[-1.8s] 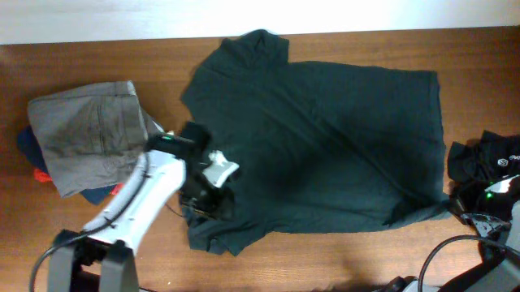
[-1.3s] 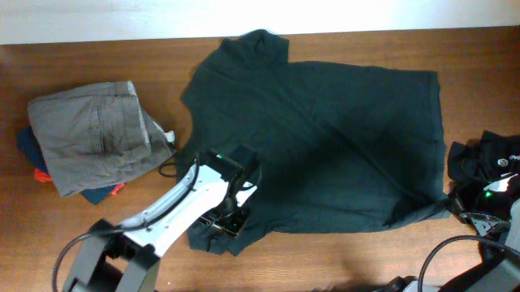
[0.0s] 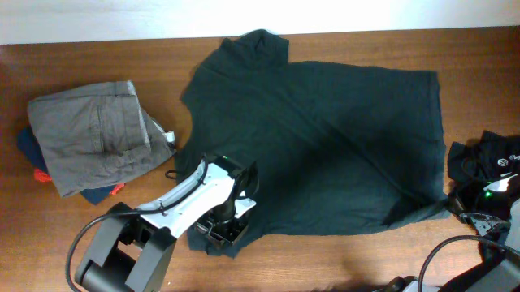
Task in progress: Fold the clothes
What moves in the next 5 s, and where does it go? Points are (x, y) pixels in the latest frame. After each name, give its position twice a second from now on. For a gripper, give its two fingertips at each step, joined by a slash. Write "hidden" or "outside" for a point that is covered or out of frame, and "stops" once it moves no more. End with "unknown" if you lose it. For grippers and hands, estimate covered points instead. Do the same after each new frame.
dark green T-shirt: (309, 146) (309, 146) (309, 146) (309, 146) (307, 132) (308, 129) stops
robot's left gripper: (222, 247)/(222, 247) (223, 241)/(227, 243) (221, 244)/(228, 248) (222, 235)/(222, 235) (216, 194)/(216, 194) (222, 161)/(222, 161) (227, 143)/(227, 143) (203, 129)/(225, 143) (206, 159)/(221, 167) (211, 156)/(211, 156) (210, 123)/(211, 123)
robot's right gripper: (447, 204)/(447, 205) (447, 204)/(447, 205) (447, 204)/(447, 205) (447, 198)/(447, 198) (444, 149)/(444, 149) (443, 143)/(443, 143) (447, 142)/(447, 142) (448, 143)/(448, 143) (444, 139)/(454, 152) stops

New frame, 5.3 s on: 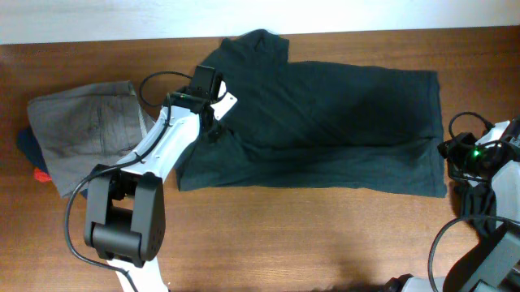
robot's left gripper: (201, 122)/(213, 131) (201, 127)/(210, 133) (203, 128)/(209, 132) (193, 128)/(196, 129) (190, 129)/(206, 137) (207, 148)/(214, 150) (211, 149)/(211, 149) (211, 149)/(211, 149) (211, 149)/(211, 149) (197, 145)/(211, 148) (208, 128)/(208, 128)
robot's right gripper: (439, 146)/(450, 159) (432, 148)/(442, 159) (433, 155)/(436, 159) (449, 160)/(449, 160) (448, 156)/(457, 166) (455, 145)/(465, 157) (429, 151)/(429, 151) (430, 158)/(430, 158) (442, 165)/(445, 169) (444, 146)/(456, 160) (426, 144)/(438, 157)

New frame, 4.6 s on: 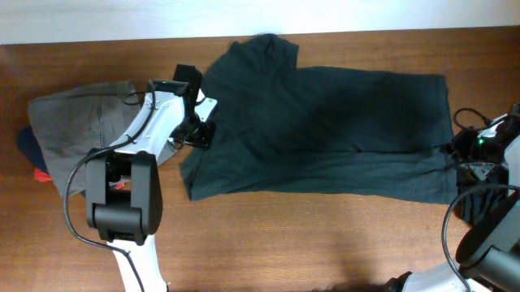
dark green T-shirt: (317, 130) (317, 130) (317, 130) (316, 132) (315, 135) (314, 135) (322, 146) stops
robot's left gripper: (194, 142)/(209, 146) (209, 140)/(209, 140) (209, 166)/(209, 166) (205, 189)/(205, 189) (197, 197)/(197, 197) (194, 196)/(194, 196) (186, 199)/(186, 199) (174, 92)/(206, 94) (215, 50)/(240, 54) (242, 49)/(260, 54) (241, 63)/(244, 63)
robot's right gripper: (441, 149)/(454, 163) (425, 147)/(436, 159) (444, 176)/(445, 177) (437, 210)/(438, 211) (462, 184)/(463, 184) (442, 192)/(442, 192) (462, 203)/(462, 204) (469, 147)/(477, 158) (440, 133)/(450, 143) (431, 147)/(442, 156) (433, 148)/(443, 156)

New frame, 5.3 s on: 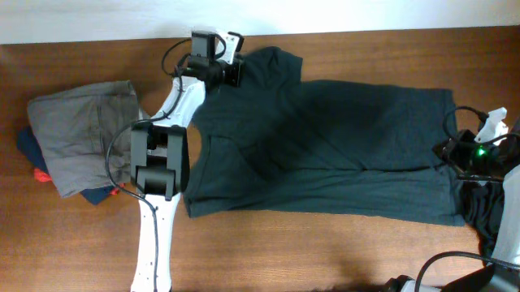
dark green T-shirt: (322, 146) (322, 146) (322, 146) (322, 147) (322, 149) (323, 151) (323, 152) (323, 152) (323, 155) (323, 162) (323, 169)
robot's left gripper: (246, 66)/(246, 66) (232, 52)/(242, 54) (238, 57)/(252, 61) (240, 73)/(240, 73) (234, 68)/(234, 68) (241, 92)/(241, 92) (241, 94)/(241, 94) (240, 94)/(240, 94) (231, 99)/(231, 99) (216, 119)/(216, 119) (219, 140)/(219, 140)
robot's right gripper: (433, 147)/(443, 156) (434, 145)/(445, 153) (433, 148)/(443, 156) (439, 138)/(450, 145) (440, 112)/(451, 118) (450, 82)/(460, 88) (448, 90)/(458, 96) (439, 94)/(439, 94) (462, 85)/(462, 85) (477, 107)/(477, 107) (486, 128)/(486, 128)

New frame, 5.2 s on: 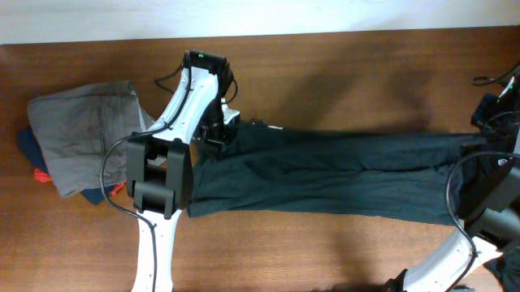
black garment with white logo: (496, 195) (496, 195) (496, 195) (496, 195) (496, 195) (499, 193) (499, 192) (499, 191) (498, 192) (495, 192) (487, 188)
robot's left gripper: (218, 160)/(218, 160) (209, 159)/(219, 161) (200, 144)/(211, 146) (165, 112)/(178, 111) (163, 107)/(180, 106) (163, 107)/(180, 106) (163, 102)/(181, 101) stops
robot's right gripper: (486, 135)/(487, 135) (481, 144)/(498, 151) (441, 122)/(458, 133) (446, 138)/(460, 149) (468, 191)/(468, 191) (501, 166)/(501, 166) (473, 159)/(485, 175) (448, 166)/(461, 178) (444, 176)/(444, 176) (451, 151)/(451, 151) (427, 142)/(428, 142)

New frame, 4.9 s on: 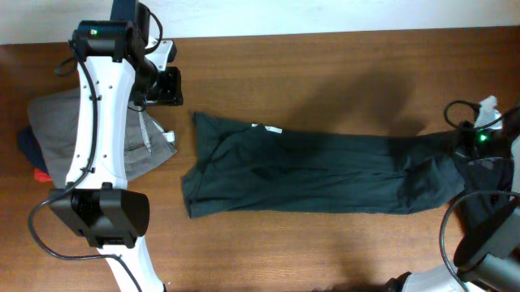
dark green T-shirt: (320, 170) (309, 170) (316, 170) (320, 170) (321, 170) (322, 170) (322, 170) (322, 170) (318, 170) (309, 171) (298, 170)
black garment with white logo: (492, 190) (475, 185) (482, 191) stops
robot's left gripper: (162, 101)/(181, 101) (162, 101)/(181, 101) (162, 101)/(181, 101) (162, 101)/(181, 101) (163, 101)/(182, 101) (164, 101)/(183, 100) (164, 101)/(183, 100) (181, 134)/(199, 132) (221, 166)/(221, 166) (182, 171)/(182, 171) (181, 170)/(181, 170)
robot's right gripper: (440, 146)/(441, 146) (409, 138)/(409, 139) (450, 142)/(460, 146) (472, 167)/(472, 167) (483, 171)/(483, 171) outside (485, 149)/(485, 149) (489, 123)/(491, 124) (476, 103)/(479, 107) (467, 117)/(472, 121) (419, 143)/(442, 157)

